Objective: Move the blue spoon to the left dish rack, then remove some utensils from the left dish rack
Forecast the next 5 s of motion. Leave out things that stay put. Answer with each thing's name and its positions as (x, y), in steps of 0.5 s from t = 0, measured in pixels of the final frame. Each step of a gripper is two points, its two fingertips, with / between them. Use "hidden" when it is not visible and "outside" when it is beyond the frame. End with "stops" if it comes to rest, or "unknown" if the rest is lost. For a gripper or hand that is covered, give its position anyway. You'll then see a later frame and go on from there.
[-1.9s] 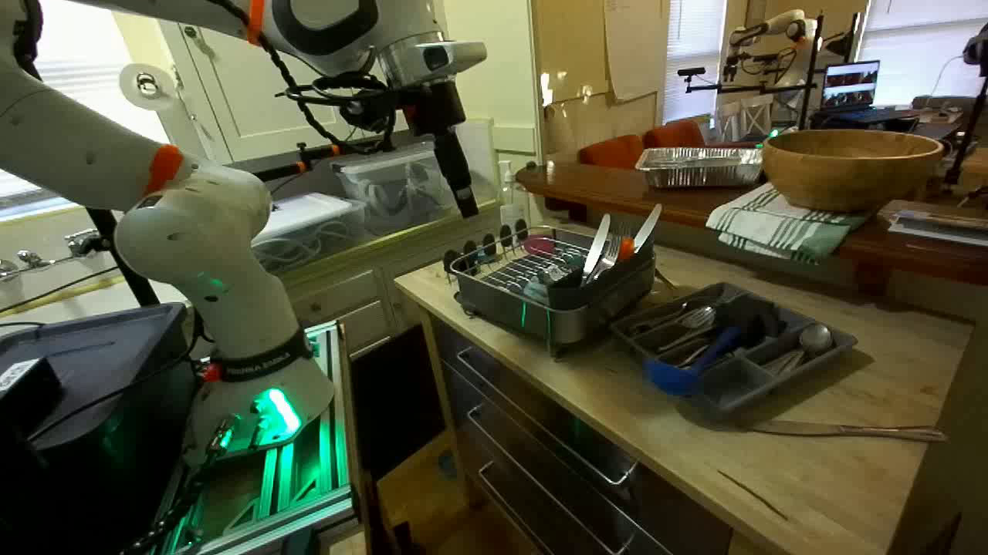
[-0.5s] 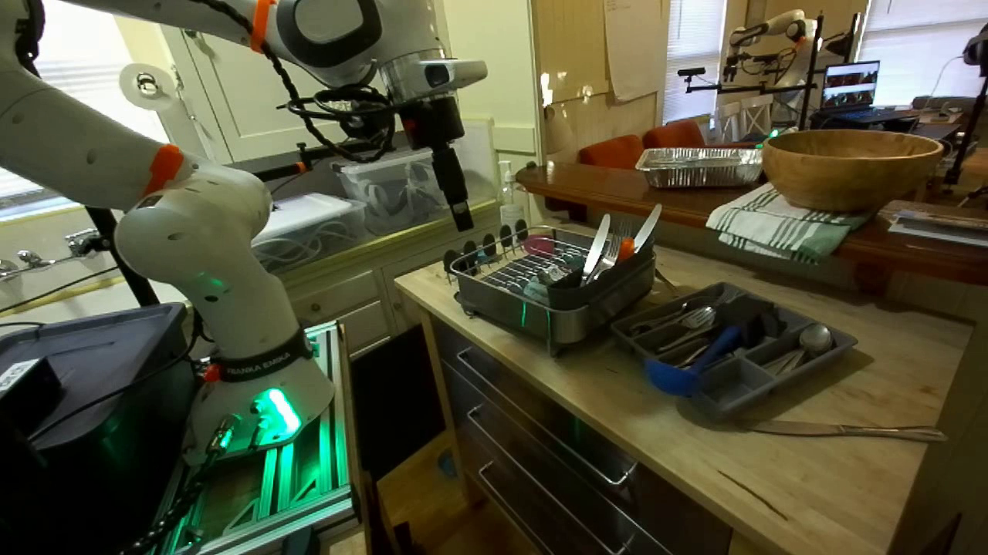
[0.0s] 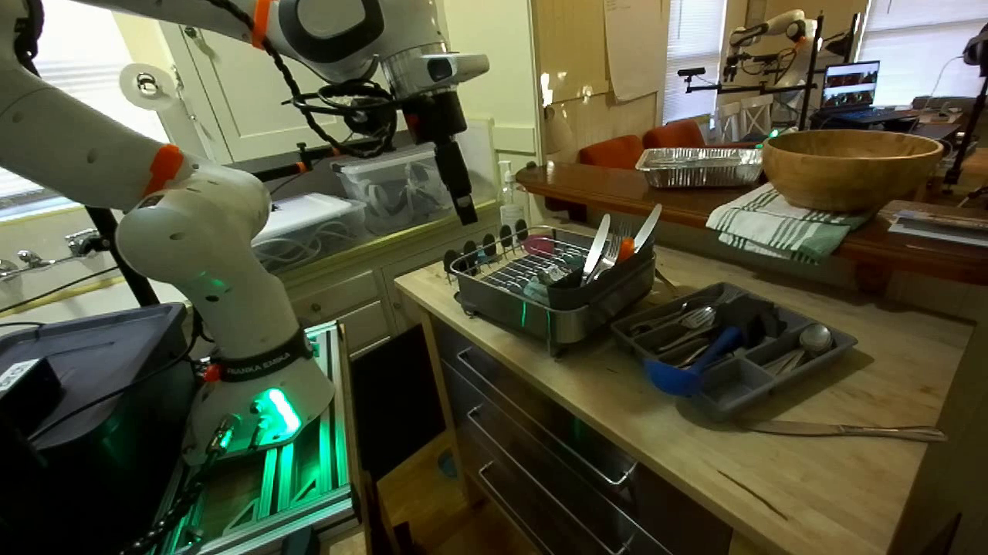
gripper: (472, 224)/(465, 216) (496, 206)/(484, 197) (529, 199)/(517, 189) (544, 193)/(531, 185) (582, 199)/(566, 195) (648, 214)/(626, 206) (672, 240)/(642, 229) (693, 259)/(657, 246) (727, 311)/(684, 294) (736, 319)/(692, 302) (730, 355)/(684, 337)

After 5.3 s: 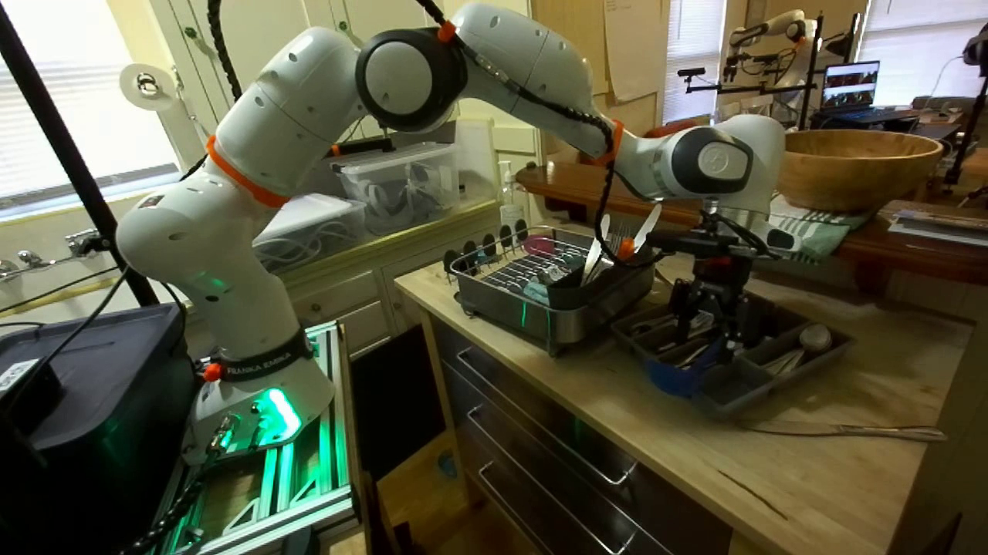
blue ladle with black grip: (709, 348) (709, 348) (723, 338) (734, 315) (721, 284) (680, 301) (640, 373) (636, 382) stops
gripper: (724, 364)/(682, 346) (717, 372)/(692, 361) (709, 361)/(701, 358) (725, 315)/(716, 312) (708, 282)/(699, 279) (695, 240)/(685, 238) (678, 215)/(669, 213) (679, 264)/(665, 259) (688, 323)/(656, 304) (696, 349)/(667, 319) (722, 372)/(681, 342)

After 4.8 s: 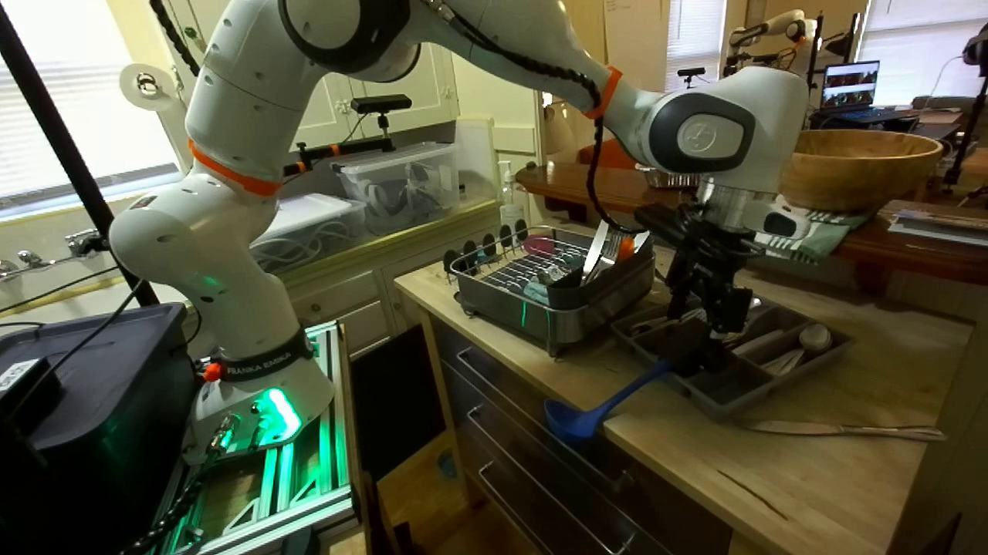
gripper: (705, 351)/(674, 321) (725, 399)/(674, 370) (692, 395)/(637, 368) (676, 381)/(623, 357) (672, 382)/(620, 357) (670, 370)/(623, 345) (691, 362)/(644, 341) (688, 358)/(640, 338) (692, 357)/(646, 336) (699, 352)/(670, 341) (696, 353)/(669, 343)

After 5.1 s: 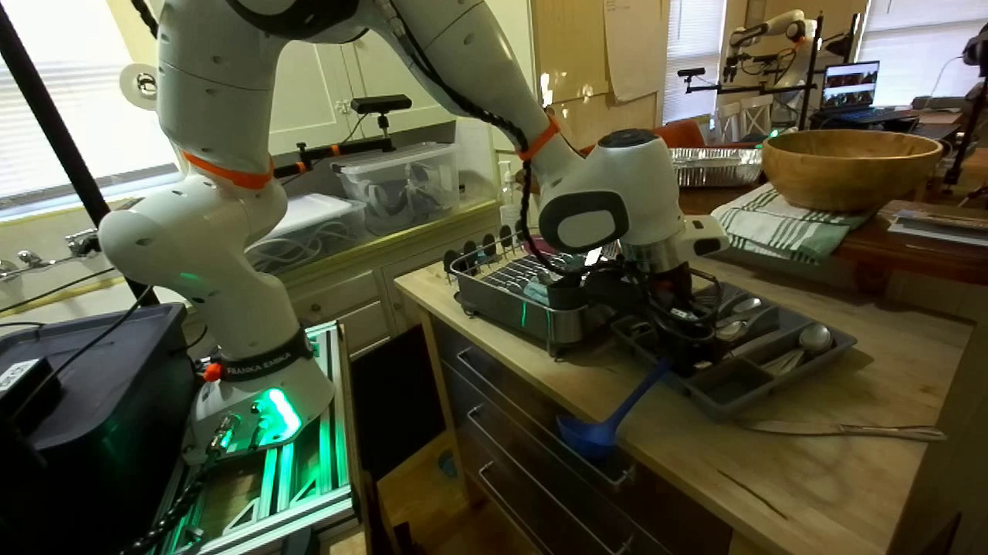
blue ladle with black grip: (636, 390) (619, 355) (588, 309) (541, 265) (505, 255) (461, 264) (435, 246) (428, 236) (454, 227) (474, 223) (487, 226)
gripper: (693, 353)/(667, 343) (673, 318)/(645, 309) (656, 264)/(626, 261) (597, 217)/(569, 218) (562, 222)/(536, 222) (507, 243)/(485, 242) (474, 216)/(455, 215) (472, 215)/(455, 212) (490, 217)/(478, 212) (522, 199)/(509, 198) (525, 205)/(511, 204)

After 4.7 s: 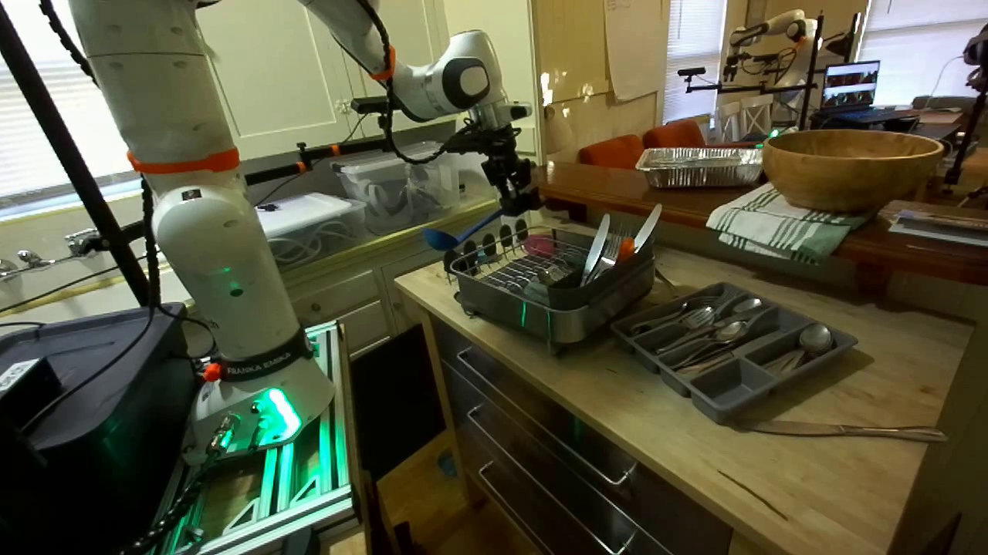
blue ladle with black grip: (482, 222) (491, 230) (500, 238) (507, 249) stops
gripper: (523, 203)/(509, 202) (530, 199)/(515, 199) (529, 198)/(513, 197) (542, 216)/(526, 214) (541, 227)/(522, 223) (552, 205)/(526, 197) (579, 164)/(554, 157) (625, 175)/(596, 167) (616, 194)/(587, 186) (621, 210)/(588, 207) (617, 224)/(583, 220)

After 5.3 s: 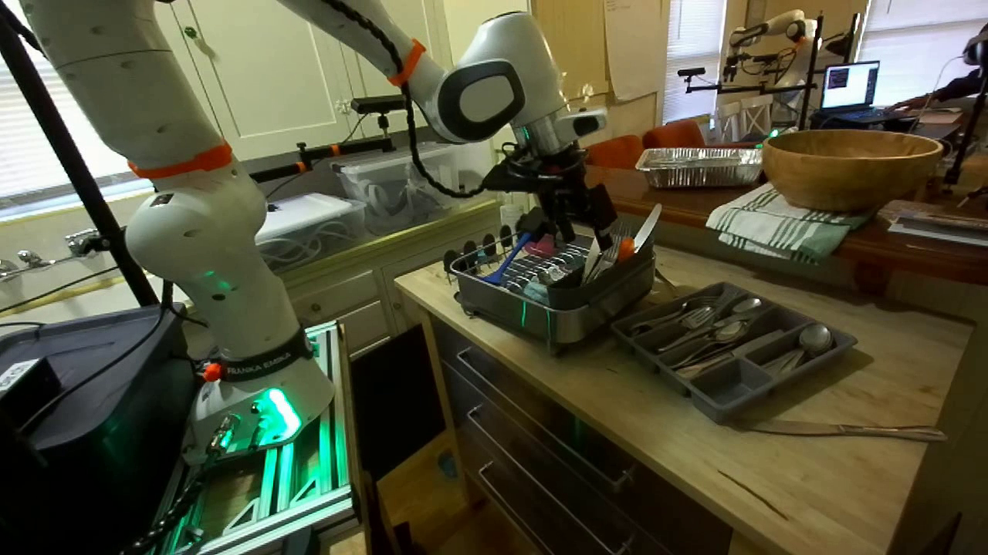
silver table knife: (594, 253) (594, 253) (594, 253) (594, 253) (594, 253) (595, 254) (596, 254) (596, 254) (601, 253) (602, 245) (604, 220)
gripper: (606, 248)/(572, 242) (586, 262)/(552, 256) (587, 253)/(554, 247) (594, 238)/(563, 234) (621, 253)/(589, 246) (619, 266)/(587, 259) (612, 262)/(581, 255) (615, 253)/(584, 248) (622, 267)/(604, 262) (620, 262)/(615, 261) (625, 225)/(621, 225)

